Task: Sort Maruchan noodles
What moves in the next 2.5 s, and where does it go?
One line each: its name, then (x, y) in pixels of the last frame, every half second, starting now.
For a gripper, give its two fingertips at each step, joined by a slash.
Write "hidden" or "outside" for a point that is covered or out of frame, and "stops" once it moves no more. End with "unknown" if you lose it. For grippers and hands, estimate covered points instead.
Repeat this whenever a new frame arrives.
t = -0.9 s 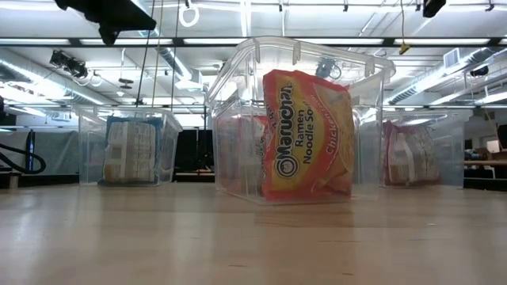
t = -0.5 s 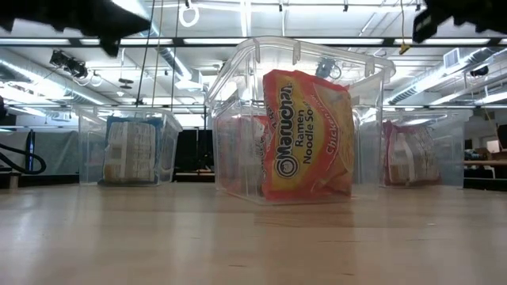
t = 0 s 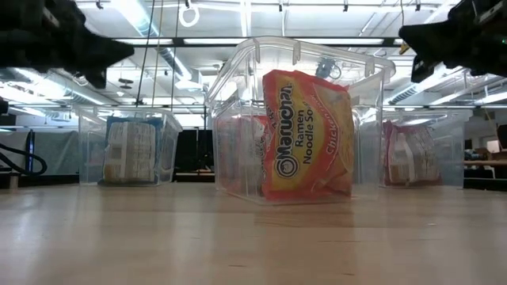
robot's left gripper: (133, 52)/(132, 50) (123, 62)/(120, 60) (125, 69)/(122, 67) stops
robot's right gripper: (400, 31)/(399, 33) (391, 81)/(389, 83) (391, 97)/(390, 99) stops

